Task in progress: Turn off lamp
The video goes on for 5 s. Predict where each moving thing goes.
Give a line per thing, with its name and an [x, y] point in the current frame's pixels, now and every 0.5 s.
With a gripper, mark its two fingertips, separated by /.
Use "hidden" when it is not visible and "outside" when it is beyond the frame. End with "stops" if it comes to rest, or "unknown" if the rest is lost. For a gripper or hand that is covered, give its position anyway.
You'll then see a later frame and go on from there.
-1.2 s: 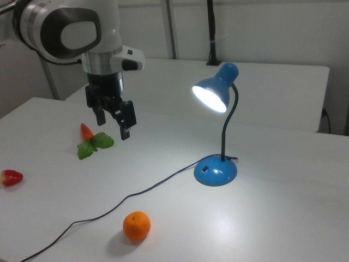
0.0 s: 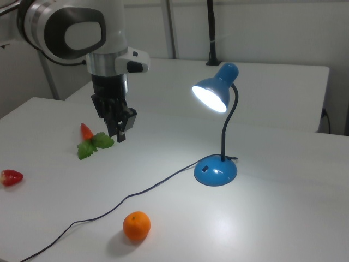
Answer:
robot gripper: [112, 135]/[121, 140] [127, 141]/[132, 144] [149, 147]/[153, 149] [173, 153]/[176, 155] [183, 156]/[186, 157] [193, 159]/[195, 160] [198, 162]/[200, 162] [201, 164]/[202, 165] [202, 166]/[204, 167] [203, 168]/[205, 169] [204, 169]/[206, 170]

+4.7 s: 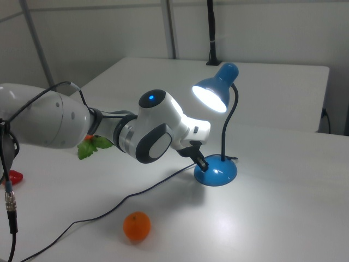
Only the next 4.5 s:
robot gripper: [204, 169]/[206, 170] [204, 169]/[206, 170] [204, 170]/[206, 170] [203, 171]/[205, 171] [201, 173]/[203, 173] [195, 179]/[197, 179] [177, 169]/[182, 172] [157, 156]/[166, 163] [130, 142]/[152, 157] [118, 135]/[142, 149]

